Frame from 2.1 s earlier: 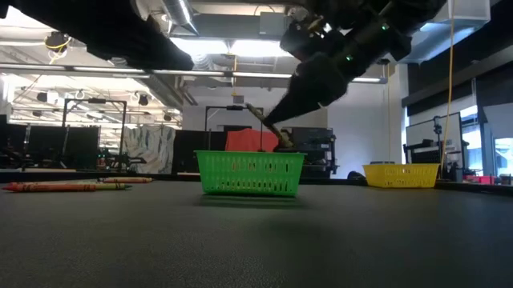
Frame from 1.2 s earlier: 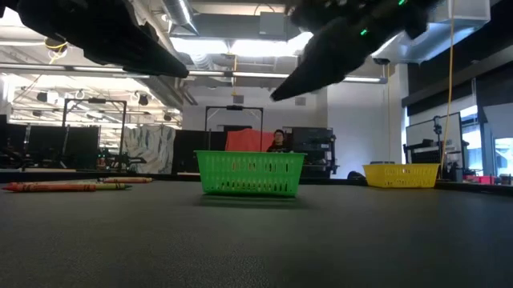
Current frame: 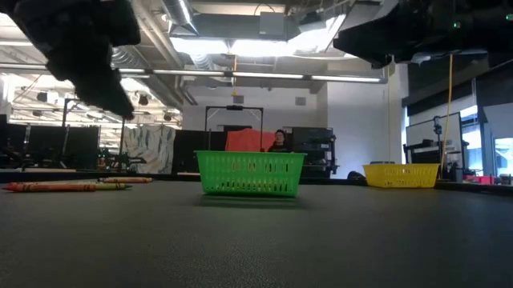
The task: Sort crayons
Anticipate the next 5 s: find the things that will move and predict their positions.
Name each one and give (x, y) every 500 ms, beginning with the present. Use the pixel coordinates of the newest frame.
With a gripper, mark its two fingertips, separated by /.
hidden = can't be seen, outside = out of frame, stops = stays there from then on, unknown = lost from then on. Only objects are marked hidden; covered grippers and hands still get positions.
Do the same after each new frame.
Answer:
orange crayon: (50, 188) (50, 188) (50, 188) (48, 188) (46, 189) (79, 157) (144, 99) (222, 34) hidden hidden hidden
left gripper: (131, 119)/(133, 112) (97, 149)/(100, 142) (63, 179)/(67, 171) (59, 195)/(63, 188) (59, 195)/(62, 190) (91, 158)/(93, 153) (153, 93)/(153, 88) (230, 21)/(225, 19) outside outside outside
right gripper: (333, 46)/(336, 42) (333, 50)/(336, 46) (333, 55)/(337, 51) (333, 59)/(337, 54) (333, 61)/(337, 56) (333, 60)/(342, 49) (321, 54)/(333, 36) (289, 41)/(301, 21) (285, 46)/(298, 28) (293, 46)/(301, 34) (292, 47)/(299, 38)

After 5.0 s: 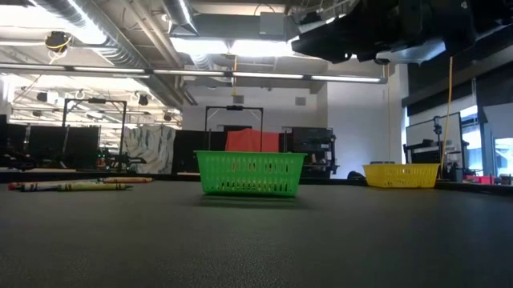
yellow-green crayon: (95, 187) (95, 187) (95, 187) (95, 187) (115, 170) (175, 118) (218, 121) (246, 172) (253, 186) stops
blue crayon: (56, 187) (56, 187) (56, 187) (56, 187) (57, 187) (60, 188) (62, 188) (62, 188) (62, 188) (62, 188) (69, 179)
left gripper: outside (71, 71)/(75, 65) (119, 133)/(123, 129) (114, 180)/(117, 176) (134, 173)/(137, 169) (191, 117)/(196, 113) (227, 102)/(231, 97) (243, 123)/(247, 117) (162, 116)/(166, 111) (92, 155)/(96, 150) (67, 185)/(71, 180)
right gripper: (292, 46)/(299, 37) (294, 61)/(298, 53) (305, 80)/(309, 73) (308, 89)/(312, 82) (308, 89)/(312, 83) (309, 91)/(313, 85) (309, 92)/(313, 86) (309, 93)/(313, 86) (309, 93)/(313, 86) (309, 92)/(313, 86) (311, 86)/(315, 78)

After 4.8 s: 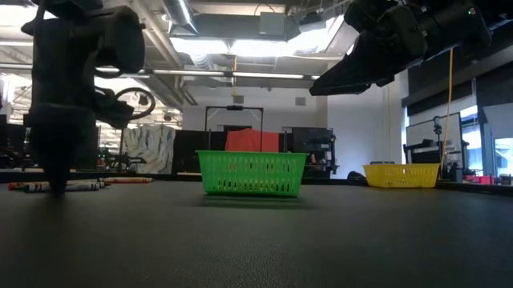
blue crayon: (62, 188) (84, 162) (165, 92) (264, 12) (271, 5) hidden (359, 100) (380, 141) hidden hidden hidden
left gripper: (57, 194)/(61, 190) (87, 168)/(91, 162) (170, 99)/(171, 94) (266, 19)/(262, 14) (269, 7)/(264, 4) (245, 36)/(243, 31) (197, 96)/(201, 91) (190, 101)/(194, 96) (154, 125)/(159, 119) (111, 154)/(118, 148) (89, 177)/(95, 170)
right gripper: (309, 92)/(313, 86) (314, 74)/(320, 64) (303, 44)/(310, 34) (282, 10)/(290, 5) (271, 5)/(276, 1) (289, 25)/(294, 20) (349, 101)/(353, 95) (373, 143)/(376, 139) (361, 130)/(363, 124) (340, 103)/(341, 96) (329, 84)/(329, 77)

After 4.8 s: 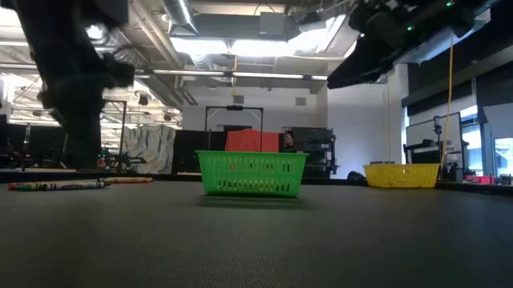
blue-violet crayon: (74, 186) (75, 186) (77, 185) (94, 169) (147, 116) (224, 42) (260, 21) (262, 9) (262, 5) stops
left gripper: (86, 172)/(93, 165) (94, 184)/(98, 178) (99, 191)/(102, 187) (114, 174)/(117, 170) (167, 109)/(169, 104) (244, 11)/(240, 7) (269, 2)/(264, 0) (262, 0)/(257, 0) stops
right gripper: (328, 86)/(328, 78) (331, 81)/(331, 75) (324, 49)/(325, 44) (315, 17)/(318, 10) (318, 35)/(318, 24) (301, 40)/(300, 22) (277, 18)/(287, 4) (275, 24)/(281, 3) (272, 18)/(277, 2) (267, 9)/(273, 1) (262, 0)/(268, 0)

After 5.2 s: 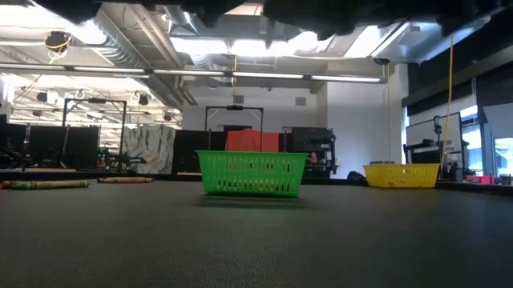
blue-violet crayon: (271, 13) (348, 65) (378, 125) (386, 155) hidden hidden hidden hidden hidden hidden hidden
green crayon: (50, 186) (50, 186) (50, 186) (50, 186) (50, 186) (57, 181) (92, 156) (126, 132) (178, 119) (241, 132) (246, 165)
yellow-green crayon: hidden hidden hidden hidden hidden hidden hidden hidden (70, 186) (86, 187) (91, 188)
dark green crayon: hidden hidden hidden hidden hidden hidden hidden hidden (62, 186) (75, 187) (79, 188)
red crayon: (36, 185) (36, 185) (36, 185) (36, 185) (36, 185) (37, 185) (41, 185) (45, 185) (53, 186) (66, 187) (69, 188)
left gripper: (244, 1)/(240, 0) (200, 69)/(204, 62) (168, 114)/(172, 108) (154, 124)/(159, 119) (110, 146)/(114, 140) (79, 166)/(84, 161) (107, 147)/(112, 142) (136, 128)/(140, 123) (183, 121)/(187, 115) (238, 128)/(243, 121) (212, 121)/(217, 115)
right gripper: (263, 12)/(267, 6) (341, 69)/(345, 64) (374, 128)/(378, 124) (382, 159)/(386, 155) (351, 129)/(354, 123) (310, 92)/(311, 84) (312, 100)/(313, 92) (313, 107)/(315, 99) (313, 112)/(317, 104) stops

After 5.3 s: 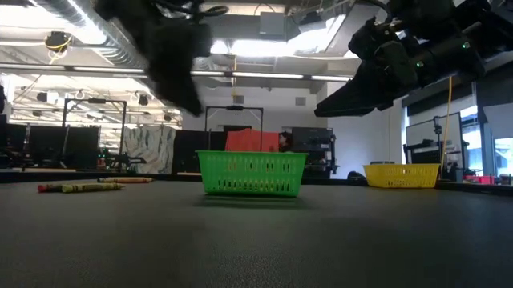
yellow-green crayon: (94, 188) (94, 188) (95, 188) (102, 184) (141, 154) (232, 101) (253, 149) (255, 186) stops
dark green crayon: (81, 188) (81, 188) (81, 188) (81, 188) (81, 188) (81, 188) (81, 188) (81, 188) (81, 188) (71, 187) (56, 186)
red crayon: (71, 188) (71, 188) (71, 188) (71, 188) (71, 188) (71, 188) (71, 188) (71, 188) (71, 188) (61, 187) (46, 186)
left gripper: (197, 118)/(202, 111) (109, 165)/(93, 162) (108, 187)/(98, 181) (114, 188)/(112, 183) (153, 158)/(152, 152) (235, 102)/(240, 96) (233, 130)/(237, 124) (169, 126)/(173, 120) (119, 161)/(118, 157) (99, 182)/(94, 179) (99, 178)/(93, 175)

